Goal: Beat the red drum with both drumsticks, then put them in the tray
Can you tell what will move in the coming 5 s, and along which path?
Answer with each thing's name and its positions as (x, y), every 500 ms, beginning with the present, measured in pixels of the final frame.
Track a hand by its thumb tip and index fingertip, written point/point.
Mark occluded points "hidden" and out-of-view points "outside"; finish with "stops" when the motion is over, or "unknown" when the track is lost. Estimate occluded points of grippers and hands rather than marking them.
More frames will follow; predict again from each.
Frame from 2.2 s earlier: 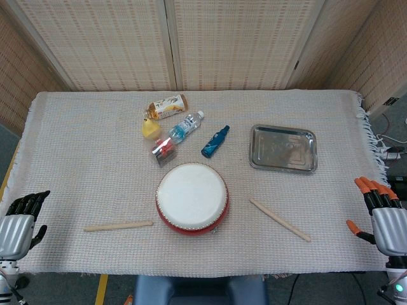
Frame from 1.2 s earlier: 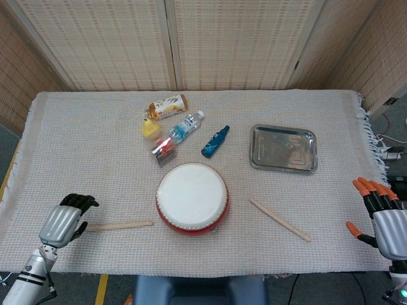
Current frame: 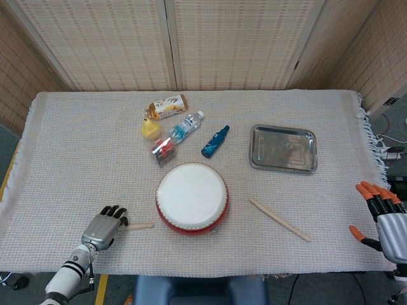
wooden drumstick: (120, 227) (119, 230) (120, 229) (120, 228) (120, 228) (120, 228) (120, 224) (117, 219) (107, 212) (101, 209) (97, 204)
left robot hand: (116, 235)/(127, 225) (123, 236)/(134, 224) (133, 234)/(142, 223) (136, 234)/(143, 226) (136, 232)/(142, 227) (136, 232)/(142, 227) (133, 229)/(137, 224) (128, 224)/(130, 217) (115, 213)/(118, 202) (99, 206)/(106, 196) (93, 199)/(102, 192)

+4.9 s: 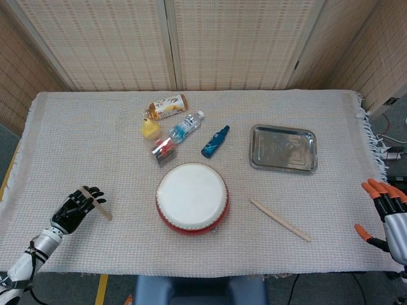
wooden drumstick: (97, 205) (96, 200) (89, 202) (89, 204) (91, 205) (89, 206) (86, 208) (86, 214) (91, 213) (99, 211) (96, 214)
left robot hand: (93, 199)/(103, 193) (93, 197)/(99, 189) (88, 194)/(85, 184) (91, 197)/(89, 189) (97, 201)/(97, 195) (96, 202)/(97, 197) (101, 205)/(97, 201) (107, 210)/(101, 206) (116, 214)/(108, 210) (118, 214)/(109, 210) (113, 216)/(103, 211)

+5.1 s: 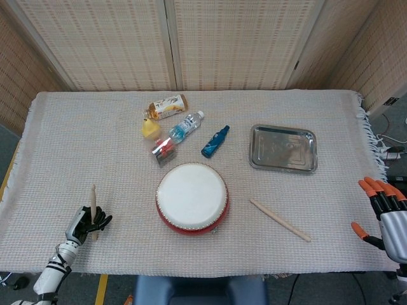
wooden drumstick: (94, 214) (86, 218) (77, 222) (79, 224) (79, 223) (79, 212) (82, 196) (83, 195) (84, 195) (82, 195) (79, 195)
wooden drumstick: (280, 220) (280, 220) (280, 220) (280, 220) (280, 220) (280, 220) (280, 220) (280, 220) (282, 219) (288, 212) (288, 212)
left robot hand: (111, 217)/(102, 211) (105, 220)/(94, 215) (102, 227)/(90, 223) (100, 228)/(90, 225) (97, 224)/(88, 223) (92, 214)/(87, 210) (86, 201)/(86, 191) (86, 200)/(88, 190) (87, 200)/(88, 190) (85, 200)/(85, 190) (83, 200)/(83, 190)
right robot hand: (352, 223)/(359, 181) (351, 222)/(358, 180) (350, 222)/(357, 180) (349, 223)/(357, 180) (345, 226)/(350, 183) (327, 234)/(326, 191) (303, 241)/(295, 201) (294, 235)/(284, 198) (298, 230)/(289, 195) (302, 218)/(295, 189) (278, 212)/(274, 199)

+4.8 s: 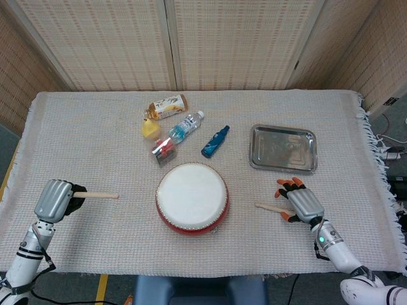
wooden drumstick: (80, 195) (77, 195) (76, 196) (76, 196) (75, 196) (73, 196) stops
wooden drumstick: (288, 212) (289, 213) (288, 212) (288, 213) (287, 211) (282, 204) (276, 197) (286, 196) (287, 195) (290, 194) (290, 196)
left robot hand: (84, 200)/(84, 190) (81, 200)/(81, 191) (81, 200)/(81, 191) (80, 201)/(80, 191) (80, 201)/(80, 192) (78, 200)/(77, 191) (76, 201)/(75, 191) stops
right robot hand: (281, 213)/(276, 196) (274, 212)/(271, 203) (272, 210)/(270, 203) (273, 211)/(271, 204) (271, 211)/(269, 204) (268, 209)/(267, 202) (273, 197)/(274, 190) (291, 189)/(290, 183) (289, 188)/(287, 183) (286, 196)/(284, 188) (281, 204)/(282, 197)

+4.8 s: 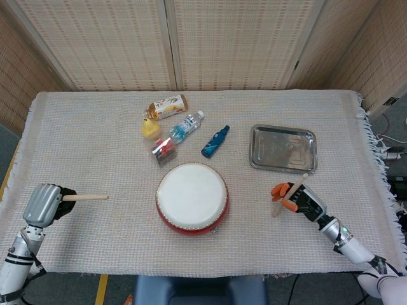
wooden drumstick: (71, 198) (71, 198) (71, 199) (71, 199) (70, 200) (69, 199) (73, 198) (84, 197) (111, 194) (127, 190) (134, 187)
wooden drumstick: (289, 196) (292, 196) (293, 197) (288, 198) (284, 200) (282, 202) (284, 202) (282, 191) (266, 177) (253, 170) (247, 171)
left robot hand: (75, 202)/(74, 193) (76, 202)/(75, 193) (76, 203)/(76, 194) (76, 203)/(75, 194) (75, 203)/(74, 194) (75, 203)/(74, 194) (77, 203)/(77, 193) (85, 201)/(87, 191) (108, 197)/(112, 188) (123, 193)/(127, 185) (129, 190)/(133, 183)
right robot hand: (283, 201)/(282, 194) (279, 207)/(282, 200) (274, 212)/(283, 205) (268, 215)/(283, 209) (264, 214)/(283, 212) (267, 210)/(283, 212) (273, 212)/(285, 210) (280, 204)/(287, 198) (268, 189)/(272, 183) (256, 182)/(259, 177) (250, 183)/(252, 177)

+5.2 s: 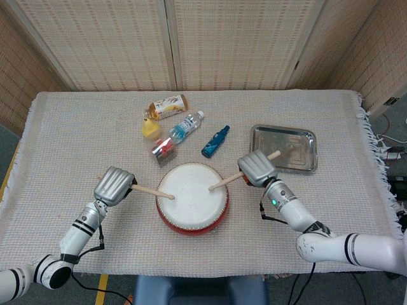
wooden drumstick: (136, 187) (134, 186) (138, 188) (137, 184) (137, 182) (141, 188) (139, 182) (141, 185) (140, 185) (136, 179) (141, 188)
wooden drumstick: (245, 172) (242, 171) (239, 171) (241, 172) (240, 173) (235, 171) (241, 174) (239, 173) (236, 173) (239, 173) (237, 168)
left robot hand: (131, 190)/(135, 182) (128, 188)/(133, 180) (132, 189)/(136, 182) (132, 187)/(136, 179) (132, 185)/(136, 176) (136, 189)/(140, 183) (134, 185)/(138, 177) (135, 186)/(140, 179) (135, 187)/(139, 180) (131, 182)/(134, 174) (135, 189)/(139, 182)
right robot hand: (248, 184)/(250, 177) (245, 182)/(247, 177) (242, 183)/(244, 176) (245, 184)/(246, 178) (243, 185)/(245, 179) (239, 183)/(241, 177) (244, 185)/(246, 179) (242, 184)/(244, 178) (239, 184)/(241, 178) (243, 184)/(245, 178) (241, 180)/(243, 174)

